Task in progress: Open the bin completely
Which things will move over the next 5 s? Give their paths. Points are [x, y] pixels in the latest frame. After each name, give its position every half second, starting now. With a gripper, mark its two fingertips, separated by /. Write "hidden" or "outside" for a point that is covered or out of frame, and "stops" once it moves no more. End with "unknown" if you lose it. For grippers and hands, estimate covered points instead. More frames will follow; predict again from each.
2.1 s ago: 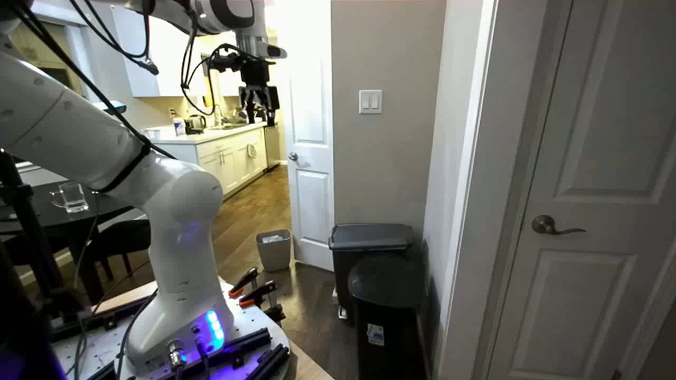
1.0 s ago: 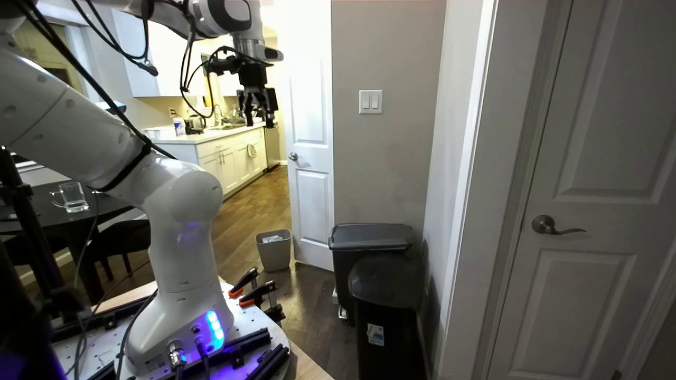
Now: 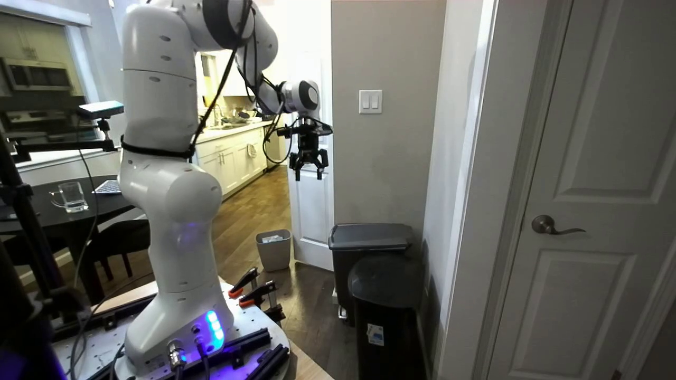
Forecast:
gripper: [319, 180]/[299, 181] [327, 198]/[308, 198] [328, 199]/[309, 198] [331, 205]/[312, 204] [340, 246]/[322, 245] [356, 257]/[338, 259] [367, 258]/[351, 259] [367, 258]/[352, 260] [366, 259]/[351, 261] [361, 262]/[346, 266] [359, 265]/[344, 270]

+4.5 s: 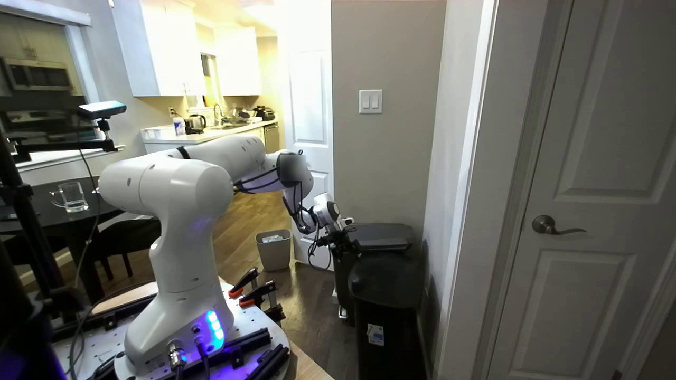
gripper: [360, 262]/[345, 266] [360, 265]/[344, 271] [360, 265]/[345, 271] [359, 263]/[344, 269] [361, 267]/[346, 274] [366, 273]/[351, 282] [367, 271]/[353, 281] [371, 266]/[358, 276] [369, 261]/[357, 271] [370, 250]/[358, 261] [369, 238]/[358, 248]

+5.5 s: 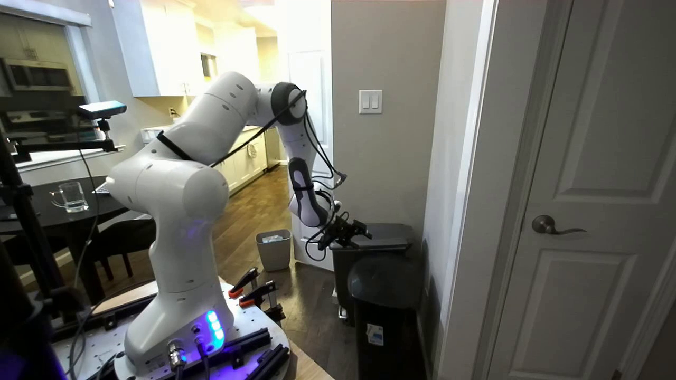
gripper: [371, 238]/[359, 247] [365, 250]/[350, 256] [364, 267]/[348, 272] [361, 277]/[345, 282] [363, 277]/[348, 284] [364, 270]/[349, 278] [364, 261]/[349, 270] [366, 257]/[352, 266] [359, 263]/[343, 268] [357, 279]/[340, 284] [357, 278]/[343, 289]

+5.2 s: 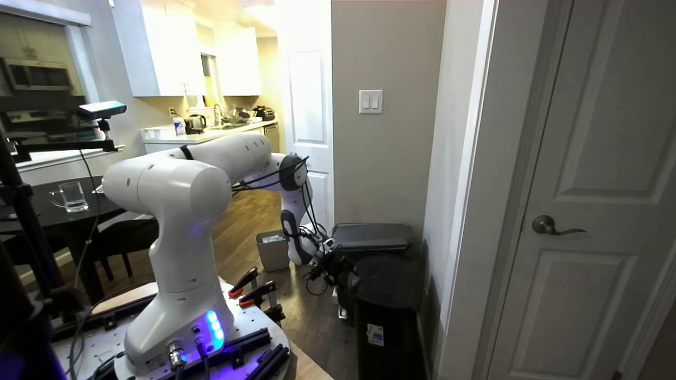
black bin lid: [386, 279] [391, 277] [392, 273] [395, 269] [399, 265] [402, 263] [405, 262] [407, 261] [409, 261] [414, 260] [420, 260]
gripper: [358, 275]/[345, 287] [367, 267]/[355, 279] [370, 256]/[358, 267] [380, 256]/[366, 263] [390, 255]/[375, 260] [396, 254]/[381, 255] [401, 255]/[386, 253] [407, 257]/[392, 253] [410, 255]/[396, 249] [416, 246]/[401, 239] [427, 249]/[412, 243]

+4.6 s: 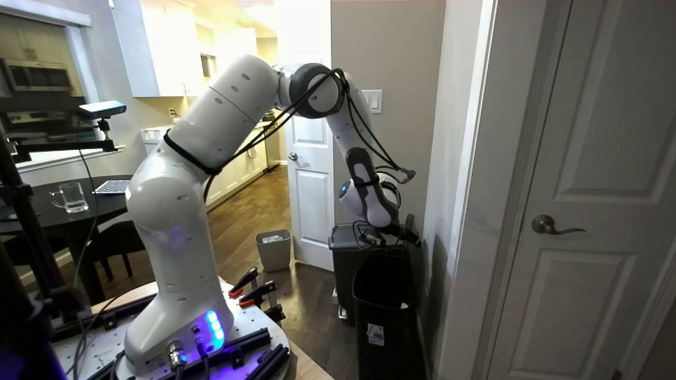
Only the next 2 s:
gripper: [419, 245]/[404, 239] [428, 250]/[413, 244] [428, 252]/[414, 246] [399, 253]/[385, 244] [375, 255]/[361, 246]

